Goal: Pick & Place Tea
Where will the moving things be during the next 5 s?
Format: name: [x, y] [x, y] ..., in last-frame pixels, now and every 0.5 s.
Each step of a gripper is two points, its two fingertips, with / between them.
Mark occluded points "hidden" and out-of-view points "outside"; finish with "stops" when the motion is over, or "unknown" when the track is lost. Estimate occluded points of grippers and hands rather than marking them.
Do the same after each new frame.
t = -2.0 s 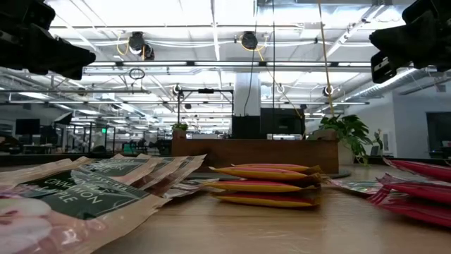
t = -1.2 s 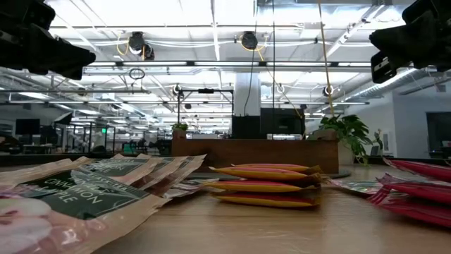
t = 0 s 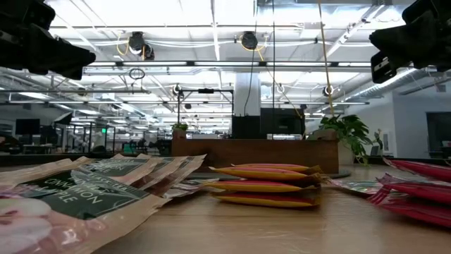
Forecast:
red strawberry tea packet: [368, 186] [368, 186] [368, 186] [368, 186] [368, 186] [368, 186] [368, 186] [368, 186] [368, 186] [377, 180] [402, 182]
red strawberry tea packet: [368, 188] [368, 188] [368, 188] [368, 188] [368, 188] [368, 188] [368, 188] [368, 188] [368, 188] [375, 184] [395, 185]
pile of red tea packets: [426, 193] [426, 193] [426, 193] [426, 193] [426, 193] [426, 193] [426, 193] [426, 193] [426, 193] [423, 194] [402, 200]
left gripper: [94, 58]/[93, 55] [94, 58]/[93, 55] [94, 58]/[93, 55] [96, 40]/[90, 32] [98, 37]/[94, 29] [149, 21]/[144, 16] [179, 12]/[175, 8] outside outside outside outside
right gripper: [369, 38]/[372, 35] [369, 38]/[372, 35] [366, 39]/[369, 35] [366, 34]/[369, 37] [363, 40]/[366, 37] [391, 54]/[397, 63] [391, 67]/[408, 76] [351, 80]/[389, 74] [311, 93]/[370, 71] [324, 129]/[385, 116] [331, 164]/[384, 173]

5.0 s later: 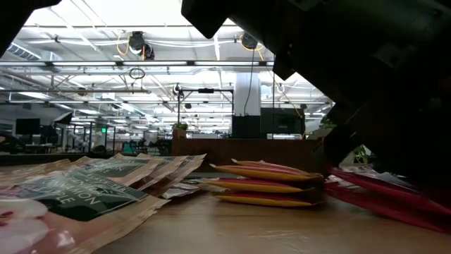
red strawberry tea packet: [402, 182] [416, 172] [446, 129] [450, 121] [450, 109] [420, 98] [421, 109] [442, 119] [428, 99] [423, 97] [395, 82]
red strawberry tea packet: [395, 185] [406, 173] [421, 126] [406, 121] [416, 104] [363, 89] [351, 93] [343, 108] [334, 122] [318, 143] [315, 161]
left gripper: outside outside outside outside [357, 27]/[335, 44] [366, 49]/[372, 45] [349, 85]/[349, 80] [331, 103]/[329, 99] [324, 111]/[321, 107] [298, 64]/[273, 60] [217, 21]/[192, 17]
right gripper: [331, 164]/[384, 173] [351, 150]/[395, 156] [428, 86]/[438, 85] [435, 63]/[440, 67] [430, 44]/[437, 48] [418, 65]/[422, 62] [421, 85]/[423, 80] [435, 96]/[438, 90] [422, 78]/[424, 72] [418, 77]/[419, 71] [391, 65]/[393, 61]

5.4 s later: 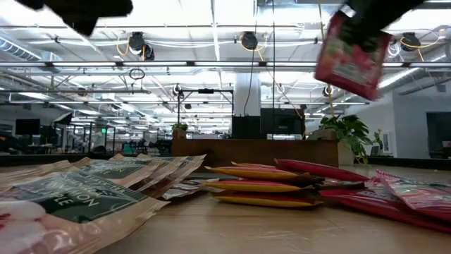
red strawberry tea packet: [353, 56] [320, 83] [286, 110] [299, 127] [297, 141] [296, 148] hidden hidden hidden hidden hidden
red strawberry tea packet: [321, 170] [321, 170] [321, 170] [321, 170] [321, 170] [321, 170] [321, 170] [321, 170] [324, 173] [336, 181] [357, 184]
pile of red tea packets: [403, 200] [403, 200] [403, 200] [403, 200] [403, 200] [403, 200] [403, 200] [403, 200] [405, 199] [415, 195] [433, 192]
left gripper: [130, 8]/[124, 4] [135, 32]/[131, 28] [140, 55]/[137, 52] [155, 65]/[153, 61] [157, 67]/[155, 63] [159, 61]/[157, 57] [157, 68]/[154, 64] [160, 78]/[157, 73] [191, 94]/[190, 90] [227, 106]/[231, 101] [232, 103]/[235, 98]
right gripper: [352, 41]/[356, 38] [318, 71]/[321, 68] [283, 100]/[287, 98] [295, 119]/[299, 116] [296, 137]/[300, 135] [290, 137]/[298, 134] [294, 109]/[299, 103] [303, 88]/[307, 80] [328, 111]/[334, 105] [342, 177]/[349, 173] [373, 177]/[380, 173]

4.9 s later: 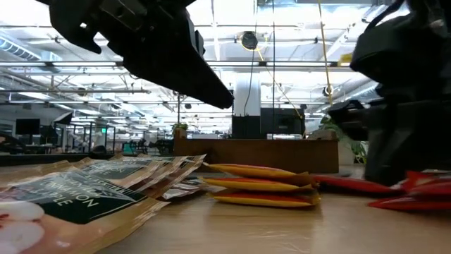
red strawberry tea packet: [354, 184] [366, 186] [366, 186] [366, 186] [366, 186] [370, 186] stops
pile of red tea packets: [430, 193] [444, 192] stops
yellow tea packet: [266, 171] [266, 171] [267, 171] [267, 171] [268, 170] [276, 170] [284, 170] [295, 161] [298, 123] [287, 104] [247, 117]
left gripper: [228, 105]/[232, 99] [245, 97]/[249, 91] [247, 120]/[249, 115] [250, 144]/[249, 140] [252, 168]/[249, 164] [262, 167]/[258, 164] [269, 166]/[266, 163] [267, 150]/[265, 145] [240, 90]/[245, 81] [166, 109]/[172, 105] [158, 114]/[163, 109]
right gripper: [375, 185]/[382, 181] [365, 145]/[371, 140] [348, 155]/[354, 150] [330, 165]/[338, 159] [313, 175]/[321, 169] [314, 176]/[321, 169] [316, 177]/[321, 168] [317, 166]/[320, 158] [316, 113]/[318, 109] [298, 91]/[301, 87] [254, 105]/[258, 102]

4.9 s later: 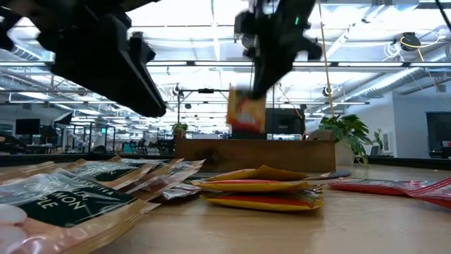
yellow tea packet: [247, 111] [250, 140] [247, 140] [246, 140] [246, 143] [247, 151] stops
left gripper: [159, 114]/[164, 109] [154, 112]/[160, 109] [154, 112]/[160, 109] [155, 112]/[161, 108] [157, 112]/[162, 107] [158, 112]/[163, 108] [187, 140]/[191, 138] [192, 150]/[197, 147] [200, 138]/[205, 135] [153, 87]/[159, 84] [70, 67]/[83, 60]
right gripper: [254, 98]/[257, 95] [256, 134]/[259, 131] [251, 132]/[255, 129] [252, 130]/[251, 127] [255, 119]/[252, 115] [261, 93]/[265, 89] [302, 122]/[307, 119] [307, 135]/[312, 134] [310, 127]/[314, 125] [338, 90]/[345, 89] [359, 72]/[364, 65]

